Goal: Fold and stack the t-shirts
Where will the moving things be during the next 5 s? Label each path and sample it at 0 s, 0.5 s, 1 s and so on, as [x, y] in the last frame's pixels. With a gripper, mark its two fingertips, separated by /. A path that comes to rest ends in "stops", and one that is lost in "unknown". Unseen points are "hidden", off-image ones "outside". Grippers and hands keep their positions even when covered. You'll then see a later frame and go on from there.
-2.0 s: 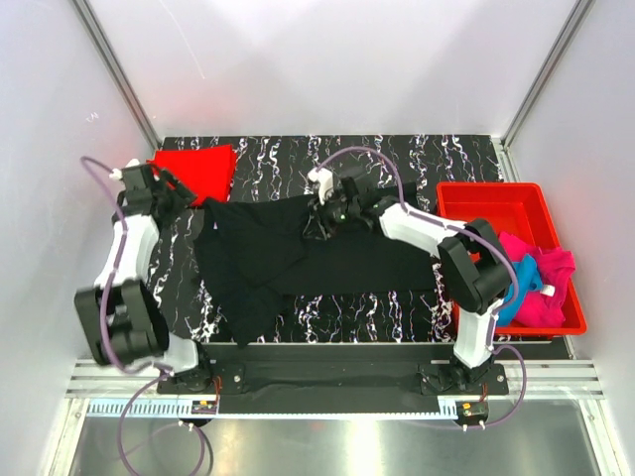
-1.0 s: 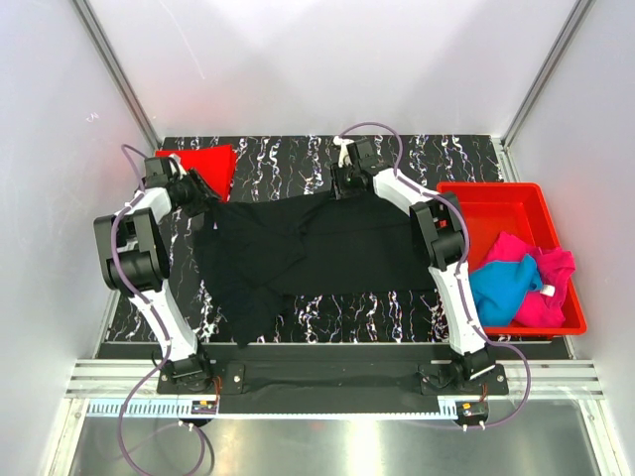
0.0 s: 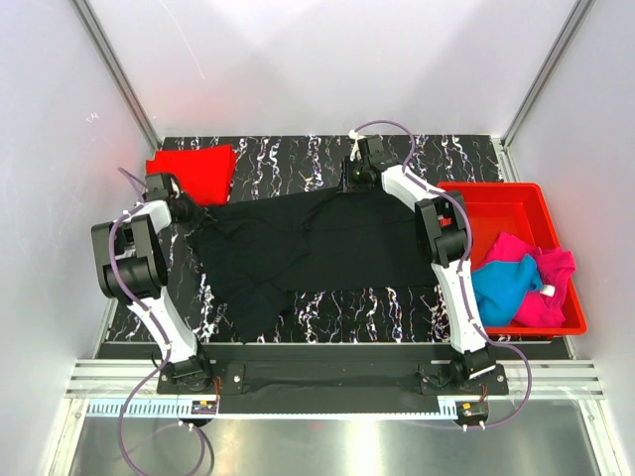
left gripper: [211, 216]/[207, 220] [209, 209]/[197, 222] [212, 196]/[202, 207] [211, 197]/[206, 202] [205, 181]/[202, 185] [204, 175]/[199, 180] [201, 163]/[187, 177] [213, 199]/[198, 212] [239, 238]/[221, 250] [244, 247]/[223, 253] [241, 247]/[224, 253]
right gripper: [342, 190]/[347, 191] [343, 191]/[348, 192] [351, 192]/[361, 193] [385, 198]/[409, 199] [396, 207]/[416, 208] [394, 208]/[416, 209] [391, 208]/[415, 210] [394, 209]/[418, 213] [394, 222]/[419, 227] stops

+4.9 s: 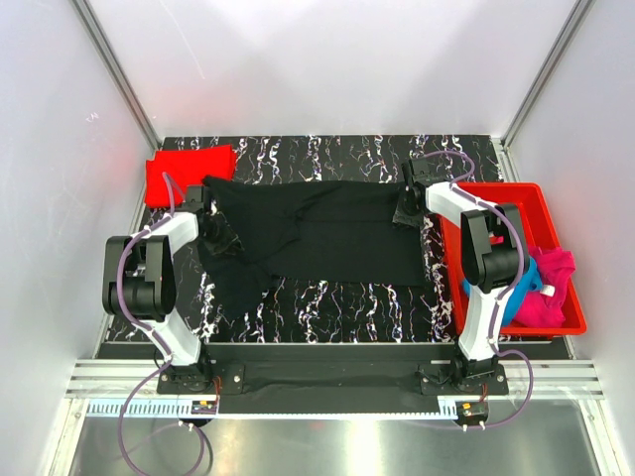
left gripper: [242, 248]/[223, 254] [238, 245]/[227, 250] [229, 244]/[224, 247] [230, 232]/[223, 236] [245, 202]/[230, 208] [249, 188]/[235, 193] [245, 178]/[232, 183] [225, 148]/[211, 153] [227, 176]/[213, 178] [224, 176]/[213, 178] [219, 177]/[215, 178]
right gripper: [394, 222]/[419, 227] [396, 221]/[419, 226] [397, 222]/[419, 227] [396, 218]/[418, 222] [391, 203]/[413, 207] [397, 207]/[418, 210] [400, 211]/[423, 214] [397, 206]/[422, 207] [394, 203]/[421, 204] [392, 195]/[419, 196] [391, 210]/[417, 212]

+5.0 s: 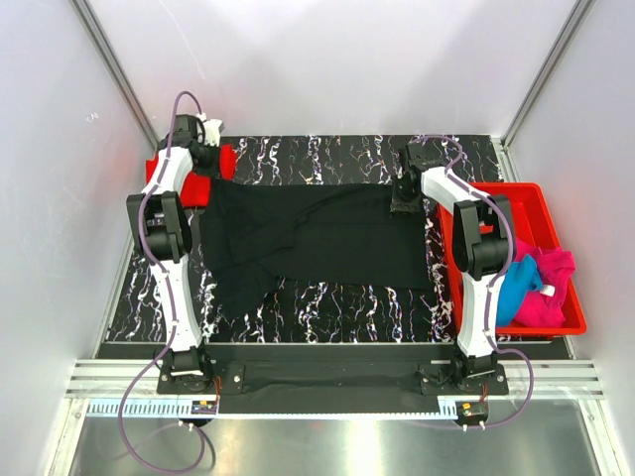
left gripper: [219, 178]/[215, 178] [210, 176]/[206, 177] [205, 171]/[201, 173] [204, 161]/[190, 169] [205, 154]/[189, 163] [205, 157]/[189, 166] [203, 158]/[187, 167] [202, 175]/[186, 186] [211, 226]/[192, 239] [219, 258]/[202, 274] [226, 283]/[210, 304]
right gripper: [391, 210]/[417, 212] [394, 210]/[418, 212] [394, 210]/[418, 212] [396, 178]/[420, 180] [382, 184]/[394, 182] [383, 182]/[394, 180] [385, 178]/[398, 177] [392, 184]/[409, 185] [396, 208]/[420, 211] [387, 217]/[416, 223] [387, 225]/[417, 231]

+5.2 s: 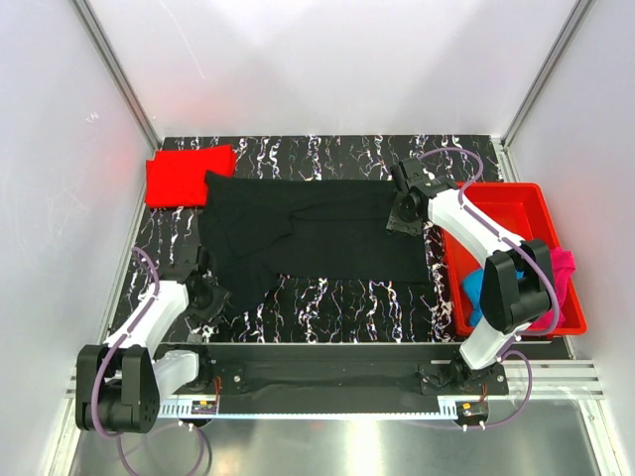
left gripper: [229, 296]/[213, 318] [229, 293]/[216, 315] [217, 267]/[210, 284] [215, 265]/[208, 281] [215, 266]/[208, 281] [207, 266]/[202, 280] [205, 269]/[199, 282] [210, 274]/[204, 286] [210, 272]/[204, 284] [208, 268]/[202, 280] [208, 264]/[202, 276]
right gripper: [387, 229]/[418, 235] [391, 228]/[420, 237] [402, 242]/[428, 257] [406, 258]/[428, 280] [406, 262]/[424, 283] [400, 268]/[423, 283] [400, 242]/[422, 251] [410, 186]/[423, 192] [411, 187]/[423, 192] [416, 191]/[430, 199] [414, 226]/[437, 241]

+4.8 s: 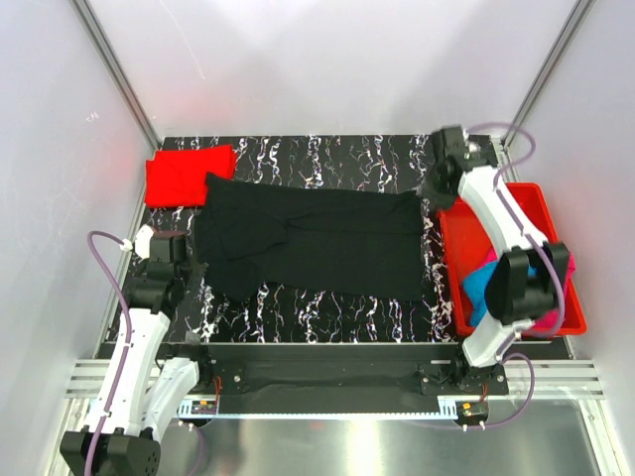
black t-shirt: [304, 242] [304, 242] [304, 242] [305, 239] [306, 235] [307, 225] [308, 223] stops
left gripper: [207, 265]/[201, 277] [208, 263]/[202, 275] [208, 263]/[202, 275] [206, 254]/[201, 266] [204, 244]/[199, 256] [208, 215]/[202, 227] [217, 201]/[209, 210] [219, 197]/[211, 206] [216, 196]/[208, 205] [214, 192]/[206, 202] [217, 190]/[207, 200]
right gripper: [421, 195]/[442, 209] [405, 272]/[430, 290] [407, 282]/[428, 302] [407, 273]/[428, 291] [408, 263]/[429, 279] [409, 243]/[427, 254] [405, 232]/[425, 240] [405, 230]/[425, 238] [405, 225]/[425, 233] [405, 221]/[425, 229] [404, 218]/[426, 226]

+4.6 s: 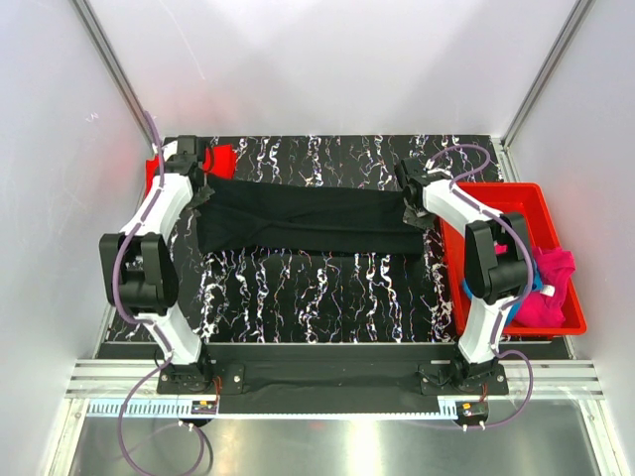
left gripper: [213, 191]/[205, 201] [218, 190]/[207, 200] [222, 189]/[208, 199] [221, 188]/[206, 198] [226, 213]/[205, 225] [215, 236]/[196, 250] [206, 237]/[190, 253] [198, 214]/[181, 230] [221, 214]/[204, 230] [235, 227]/[212, 243] [236, 231]/[211, 246]
right gripper: [405, 221]/[425, 229] [404, 218]/[426, 226] [404, 215]/[427, 223] [403, 233]/[427, 240] [405, 240]/[427, 248] [404, 242]/[428, 250] [403, 246]/[428, 251] [403, 241]/[429, 247] [401, 238]/[430, 244] stops

